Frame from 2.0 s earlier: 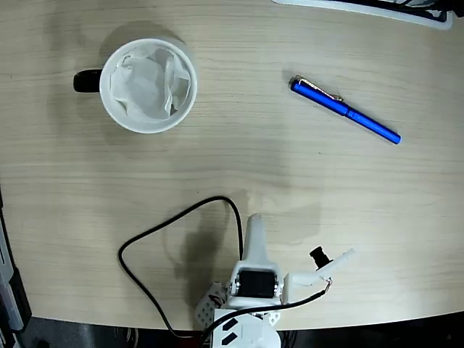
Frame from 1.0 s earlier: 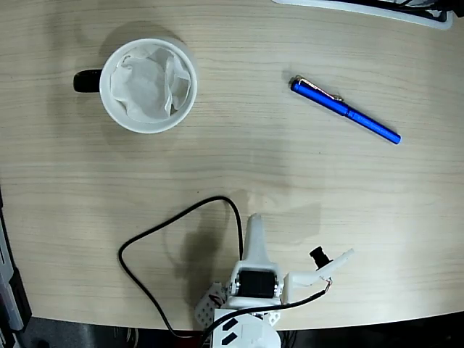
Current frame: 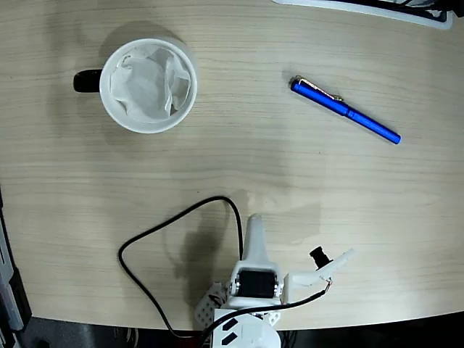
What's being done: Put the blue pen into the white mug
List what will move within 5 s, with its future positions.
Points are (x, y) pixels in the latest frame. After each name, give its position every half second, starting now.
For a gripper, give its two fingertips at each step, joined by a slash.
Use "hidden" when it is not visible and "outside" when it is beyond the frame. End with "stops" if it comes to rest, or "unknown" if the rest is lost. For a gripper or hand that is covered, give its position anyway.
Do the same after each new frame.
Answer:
blue pen: (345, 111) (345, 111) (345, 111) (345, 111) (345, 111) (345, 111) (345, 111) (345, 111) (345, 111) (343, 110) (336, 104)
gripper: (254, 217)/(254, 217) (253, 217)/(253, 217) (253, 217)/(253, 217) (263, 216)/(263, 216) (271, 201)/(271, 201) (294, 151)/(299, 145) (293, 130)/(314, 106) (315, 117)/(338, 95) (314, 108)/(336, 87) (315, 100)/(325, 90) (316, 97)/(322, 91)

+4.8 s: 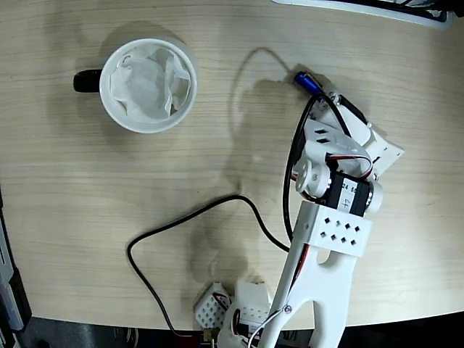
blue pen: (341, 109) (330, 99) (319, 90) (309, 81) (260, 84) (174, 114) (113, 144) (113, 136) (115, 111) (121, 67) (121, 67)
gripper: (316, 98)/(322, 92) (316, 97)/(323, 91) (320, 86)/(328, 80) (287, 80)/(295, 74) (235, 88)/(243, 82) (136, 131)/(143, 126) (76, 173)/(79, 168) (75, 168)/(78, 163) (84, 163)/(92, 149) (137, 174)/(137, 174) (220, 190)/(220, 190)

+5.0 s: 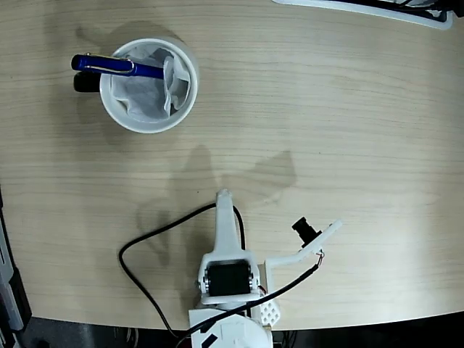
gripper: (222, 192)/(222, 192) (254, 213)/(254, 213) (263, 218)/(263, 218) stops

